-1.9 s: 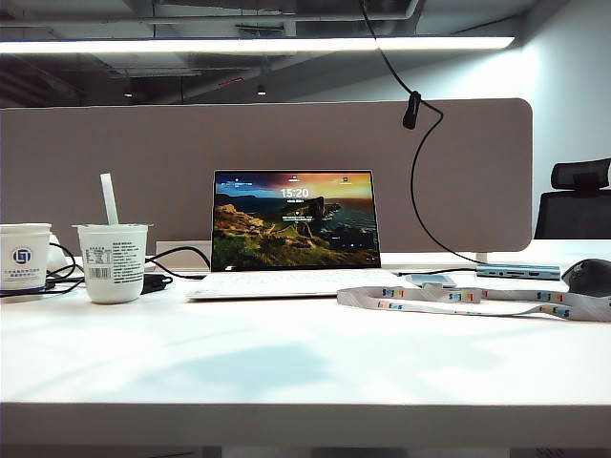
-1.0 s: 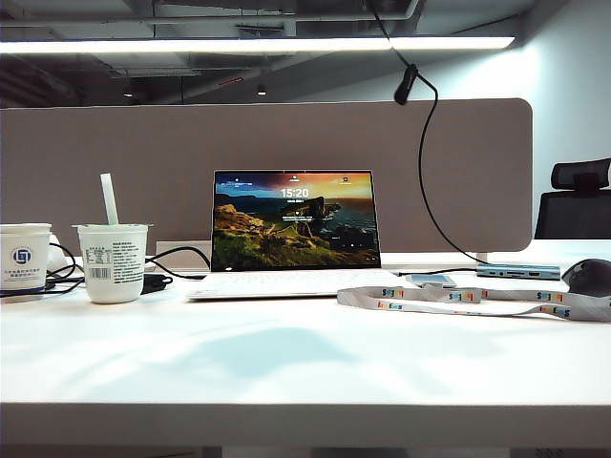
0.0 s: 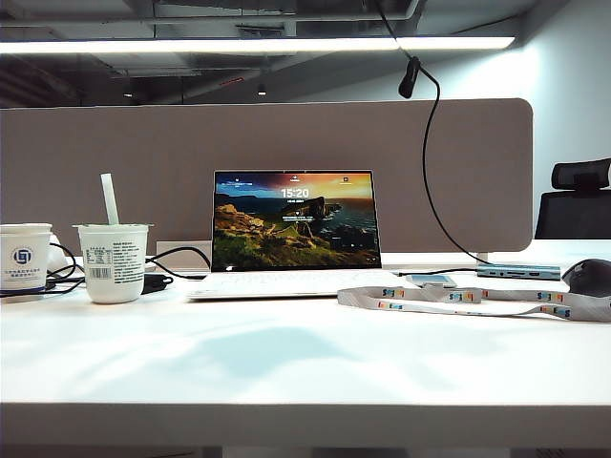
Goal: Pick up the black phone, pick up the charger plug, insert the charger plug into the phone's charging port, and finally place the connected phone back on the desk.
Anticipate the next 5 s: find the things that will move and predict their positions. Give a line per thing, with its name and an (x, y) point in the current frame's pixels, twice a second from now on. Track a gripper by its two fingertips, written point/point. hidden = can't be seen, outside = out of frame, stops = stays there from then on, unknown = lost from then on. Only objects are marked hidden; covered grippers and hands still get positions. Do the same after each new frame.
robot's left gripper: outside outside outside outside outside outside outside outside outside outside (301, 91)/(303, 86)

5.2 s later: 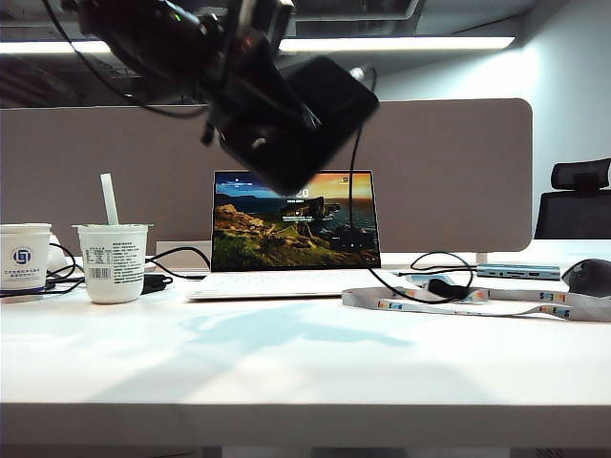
black phone: (301, 125) (311, 201) (304, 244) (306, 284) (329, 336) stops
charger plug with black cable: (358, 73) (368, 155) (362, 200) (365, 244) (381, 305) stops
robot's left gripper: (318, 127)/(321, 122) (332, 205)/(335, 200) (324, 242)/(327, 238) (318, 276)/(329, 265) (301, 292)/(328, 268) (281, 171)/(292, 163) outside outside outside outside outside

